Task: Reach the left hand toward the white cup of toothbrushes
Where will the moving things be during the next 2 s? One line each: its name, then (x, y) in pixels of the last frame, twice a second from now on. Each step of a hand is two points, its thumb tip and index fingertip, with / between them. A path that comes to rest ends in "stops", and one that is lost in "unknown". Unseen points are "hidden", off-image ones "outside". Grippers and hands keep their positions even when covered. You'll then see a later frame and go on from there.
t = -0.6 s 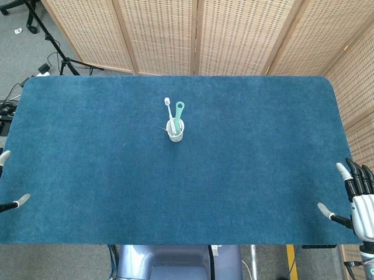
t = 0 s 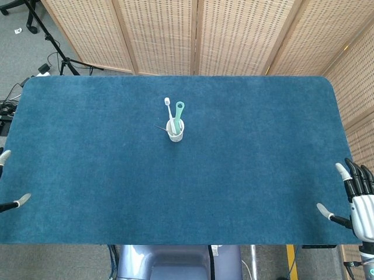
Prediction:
left robot hand: (30, 195)/(10, 151) (56, 177)/(47, 141) (104, 155)/(113, 130) (143, 153)/(154, 132) (151, 153)/(162, 133)
right robot hand: (318, 204)/(337, 164) (318, 203)/(339, 162) (320, 201)/(340, 160) (323, 198)/(344, 157) (324, 197)/(347, 156)

